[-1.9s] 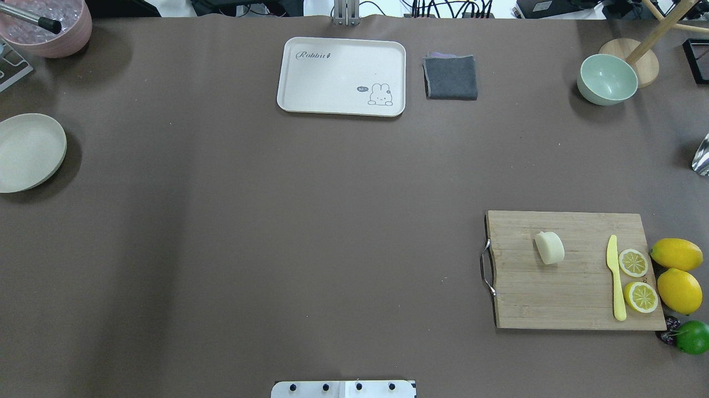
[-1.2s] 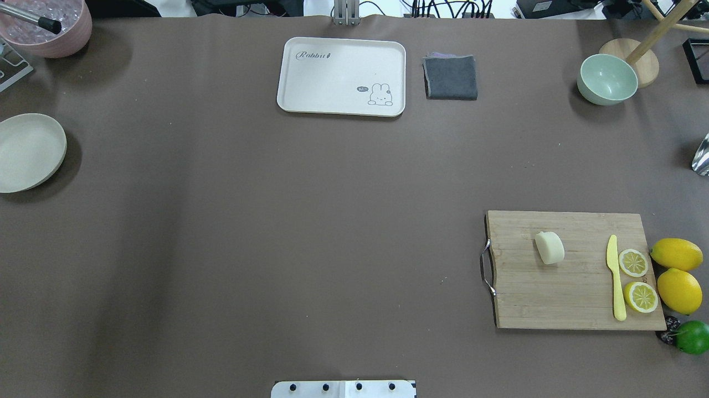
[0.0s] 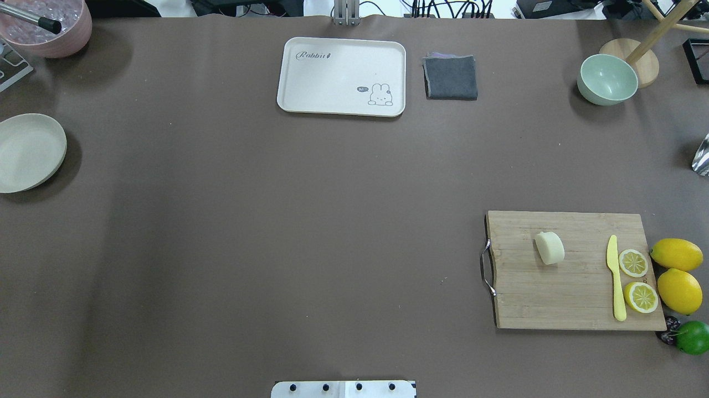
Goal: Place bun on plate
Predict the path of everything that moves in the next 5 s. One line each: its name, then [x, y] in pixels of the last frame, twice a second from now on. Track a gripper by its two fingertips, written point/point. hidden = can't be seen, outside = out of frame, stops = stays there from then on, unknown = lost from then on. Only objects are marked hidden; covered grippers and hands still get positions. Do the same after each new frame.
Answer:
round cream plate: [17, 153] [17, 153] [17, 153] [17, 153] [17, 153] [16, 153] [13, 156] [32, 156] [78, 132] [236, 151] [322, 189]
robot's left gripper: outside outside outside outside outside outside outside outside [36, 130]/[38, 129] [181, 152]/[184, 151] [280, 198]/[282, 198]

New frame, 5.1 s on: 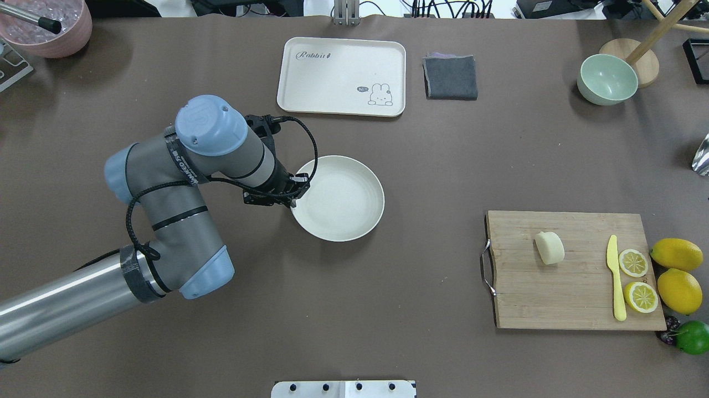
white steamed bun: [549, 248] [549, 248] [549, 248] [549, 248] [549, 248] [548, 247] [517, 221] [415, 197] [364, 198] [351, 206] [348, 208]
robot's left gripper: [289, 202]/[290, 202] [300, 209]/[304, 208] [283, 206]/[318, 197] [279, 205]/[318, 194] [278, 204]/[317, 193] [277, 205]/[315, 194] [254, 189]/[293, 177] [176, 190]/[216, 179] [115, 191]/[157, 182] [115, 192]/[157, 183] [121, 189]/[162, 181]
robot's right gripper: outside [660, 205]/[693, 198] [585, 211]/[620, 206] [544, 230]/[578, 224] [534, 248]/[564, 241] [538, 249]/[553, 245] [512, 224]/[516, 223] [410, 193]/[413, 192] [352, 193]/[358, 192] [347, 206]/[359, 204] [342, 207]/[359, 205]

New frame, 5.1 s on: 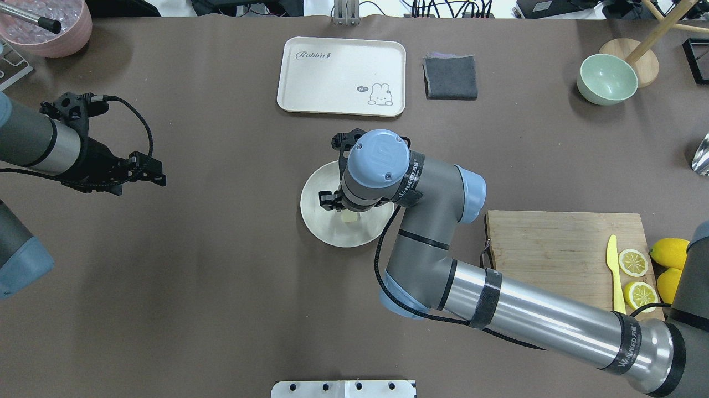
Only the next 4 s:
robot's left gripper: [121, 189]/[162, 181] [112, 183]/[153, 175] outside/[40, 152] outside outside outside outside outside outside
robot's right gripper: [341, 207]/[360, 205] [339, 189]/[379, 188] [472, 140]/[512, 137] [673, 151]/[708, 136] outside outside outside outside outside

